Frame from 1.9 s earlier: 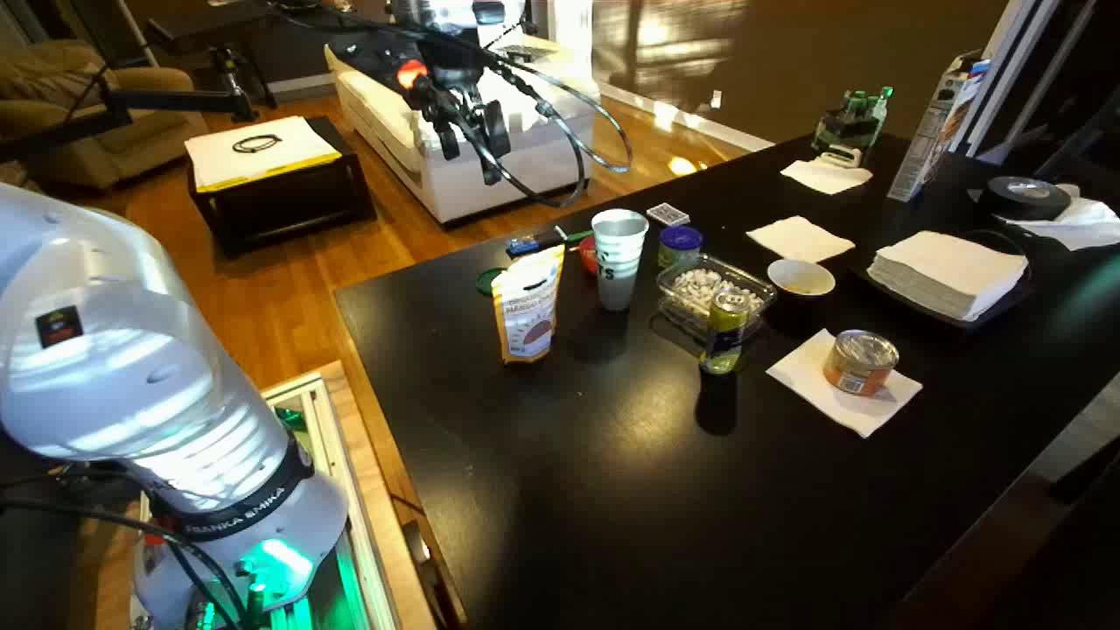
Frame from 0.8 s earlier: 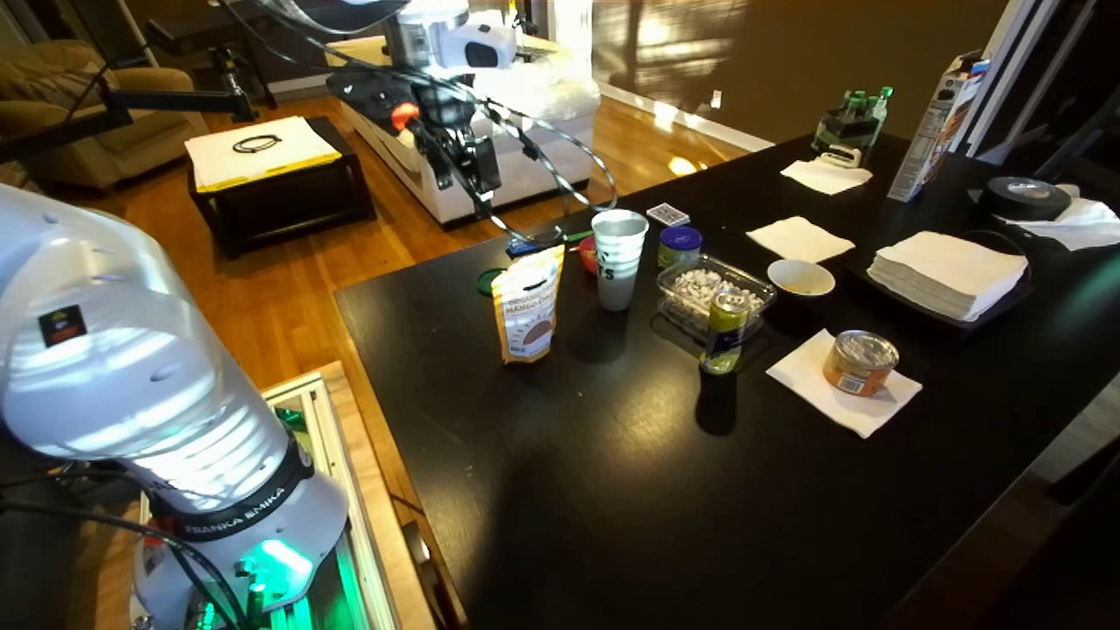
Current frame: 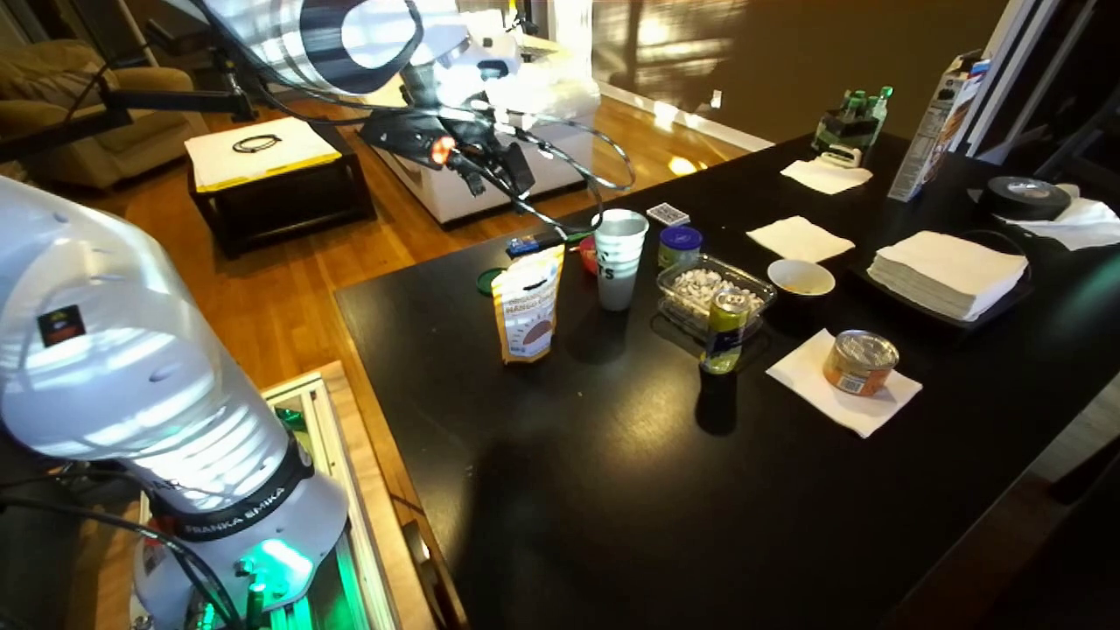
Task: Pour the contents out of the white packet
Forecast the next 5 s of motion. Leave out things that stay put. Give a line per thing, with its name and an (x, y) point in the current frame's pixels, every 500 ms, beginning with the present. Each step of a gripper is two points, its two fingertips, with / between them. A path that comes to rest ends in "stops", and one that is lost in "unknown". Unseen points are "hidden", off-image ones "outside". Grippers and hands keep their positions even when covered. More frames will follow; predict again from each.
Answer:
white and yellow snack packet: (527, 308) (527, 308) (527, 308) (527, 308) (527, 308) (528, 309) (539, 317) (556, 327) (572, 338) stops
gripper: (524, 210)/(483, 195) (556, 250)/(512, 231) (539, 272)/(496, 250) (534, 302)/(488, 274) (525, 322)/(480, 288) (526, 315)/(496, 286) (532, 315)/(522, 305) (552, 315)/(547, 312) (585, 316)/(554, 306) (612, 326)/(557, 310) (608, 329)/(552, 312)

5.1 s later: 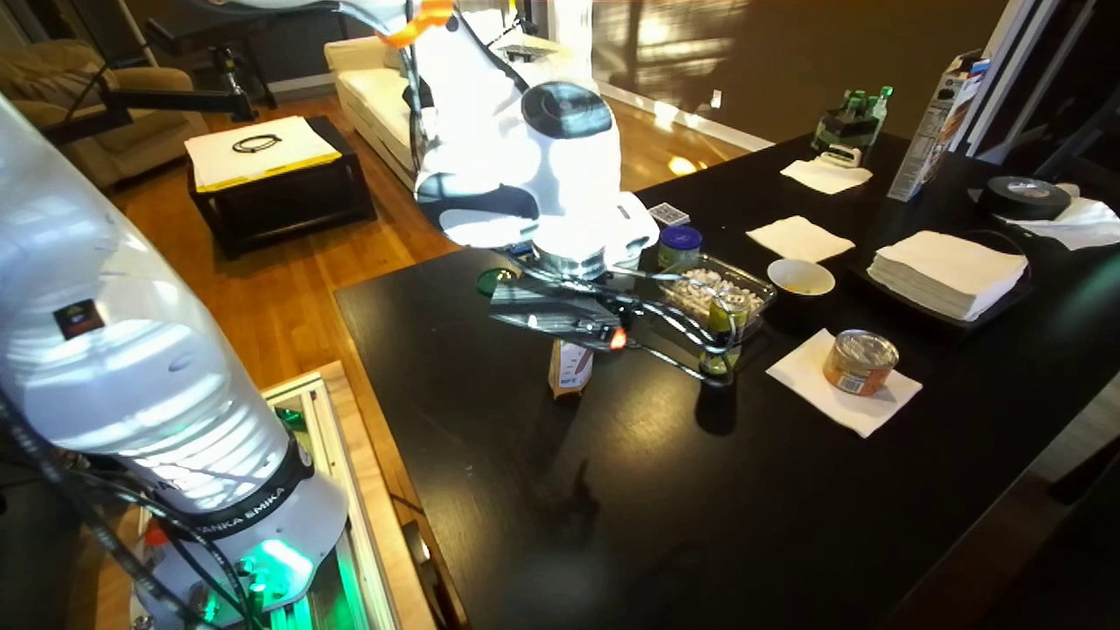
gripper: (607, 335)/(550, 318) (604, 360)/(546, 343) (606, 359)/(548, 342) (601, 357)/(557, 344) (586, 355)/(573, 351) (595, 351)/(590, 350) (579, 328)/(573, 327) (574, 321)/(569, 321) (565, 321)/(560, 321) (565, 284)/(559, 285) (594, 297)/(588, 298)

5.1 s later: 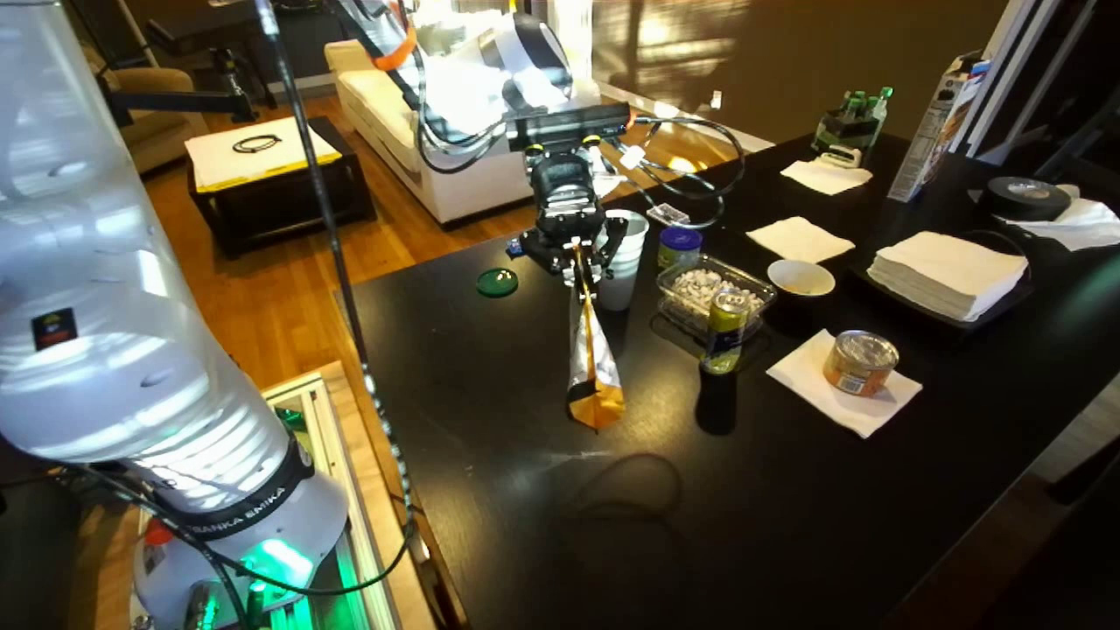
white and yellow snack packet: (591, 350) (575, 329) (620, 306) (620, 315) (612, 328) (603, 342) (588, 354) (583, 359) (583, 359) (580, 365) (584, 370)
gripper: (594, 297)/(589, 298) (574, 256)/(569, 256) (616, 245)/(612, 246) (629, 259)/(626, 260) (623, 272)/(619, 273) (609, 307)/(606, 308) (596, 324)/(588, 328) (601, 318)/(571, 333) (598, 328)/(574, 342) (594, 341)/(589, 345) (615, 346)/(592, 361)

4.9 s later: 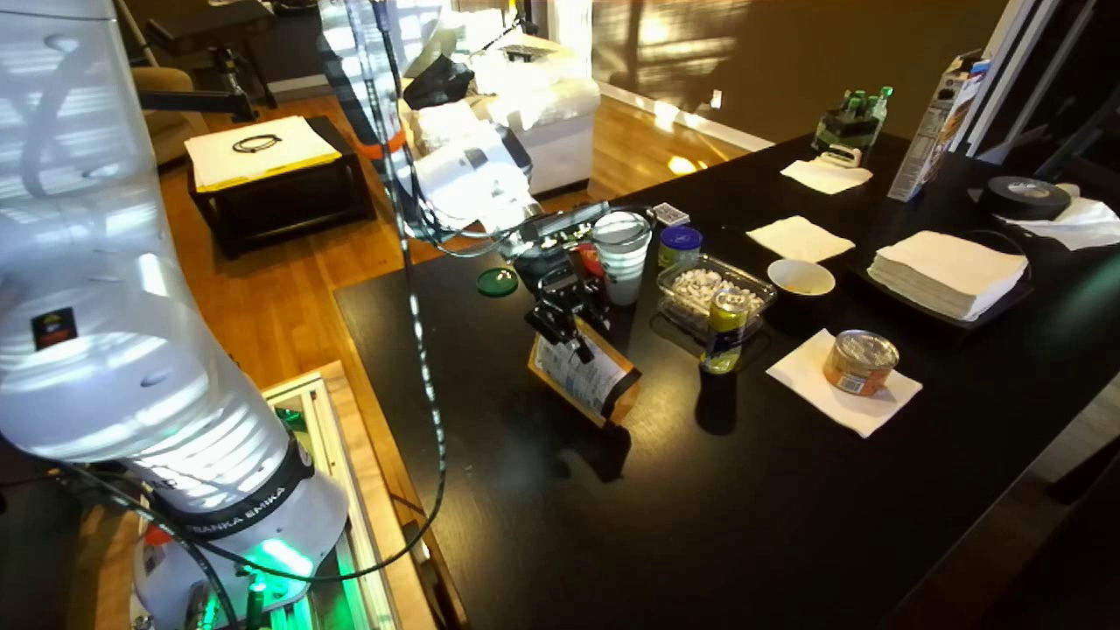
white and yellow snack packet: (585, 369) (583, 373) (586, 364) (588, 345) (593, 326) (588, 311) (592, 314) (602, 325) (608, 335) (593, 332) (572, 324)
white paper cup: (621, 256) (621, 264) (619, 263) (623, 257) (627, 250) (627, 246) (633, 244) (651, 242) stops
gripper: (612, 345)/(592, 358) (611, 351)/(602, 357) (610, 342)/(610, 342) (612, 327)/(612, 328) (615, 312)/(615, 313) (615, 299)/(614, 299) (616, 301)/(616, 302) (627, 307)/(627, 308) (630, 317)/(630, 318) (614, 310)/(614, 310) (591, 306)/(590, 308)

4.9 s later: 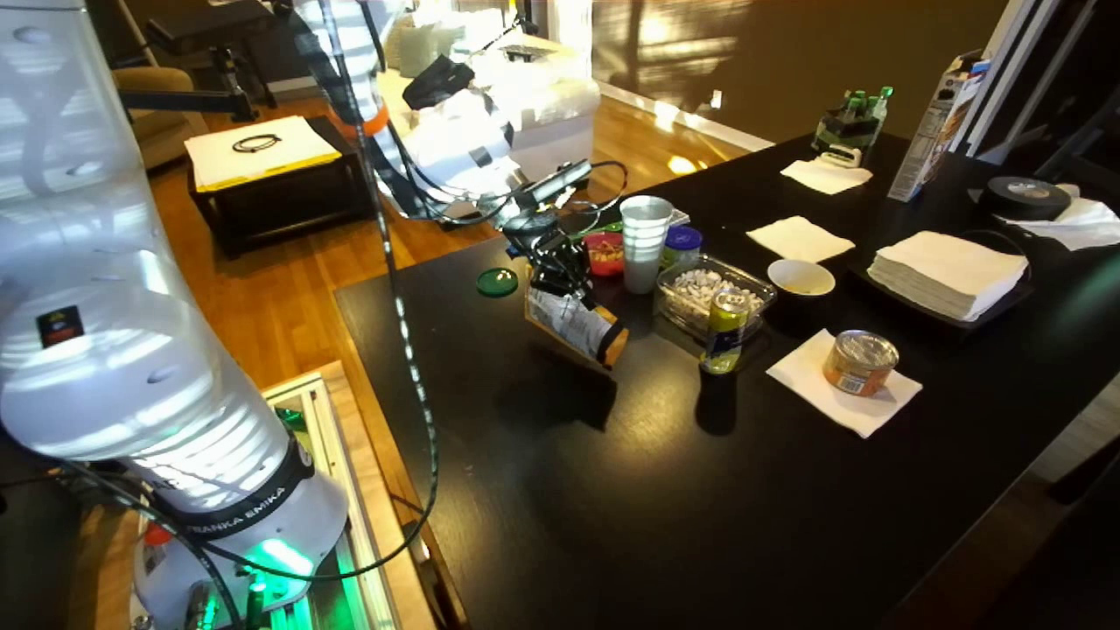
white and yellow snack packet: (574, 322) (566, 331) (544, 366) (541, 368) (541, 369) (542, 368) (544, 366) (552, 370) (572, 335) (574, 305) (577, 299)
gripper: (596, 304)/(595, 304) (593, 305)/(583, 315) (607, 303)/(581, 328) (606, 316)/(576, 344) (590, 341)/(558, 371) (590, 350)/(566, 373) (585, 358)/(578, 365) (583, 364)/(583, 364) (594, 313)/(594, 313) (590, 254)/(589, 255) (594, 265)/(594, 266)

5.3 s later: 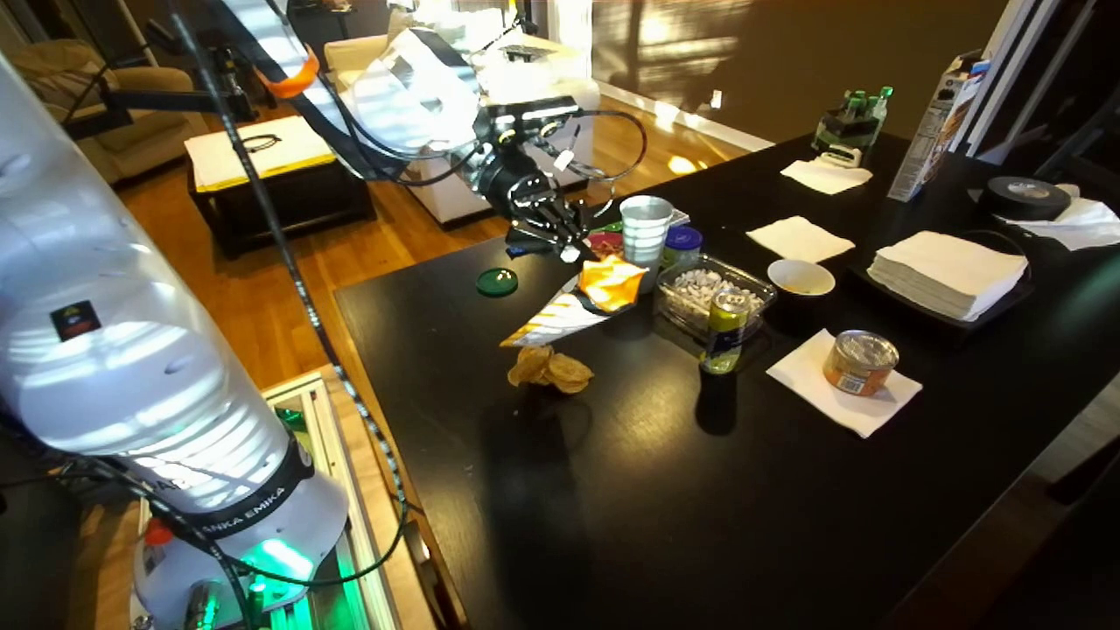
white and yellow snack packet: (581, 301) (585, 287) (588, 282) (595, 290) (607, 311) (621, 354) (634, 412) (637, 446) stops
gripper: (597, 265)/(596, 265) (600, 253)/(599, 253) (602, 246)/(601, 246) (615, 253)/(615, 254) (639, 292)/(639, 292) (663, 350)/(662, 350) (668, 404)/(666, 405) (686, 403)/(653, 421) (656, 357)/(591, 376) (594, 325)/(519, 321) (586, 295)/(516, 283)

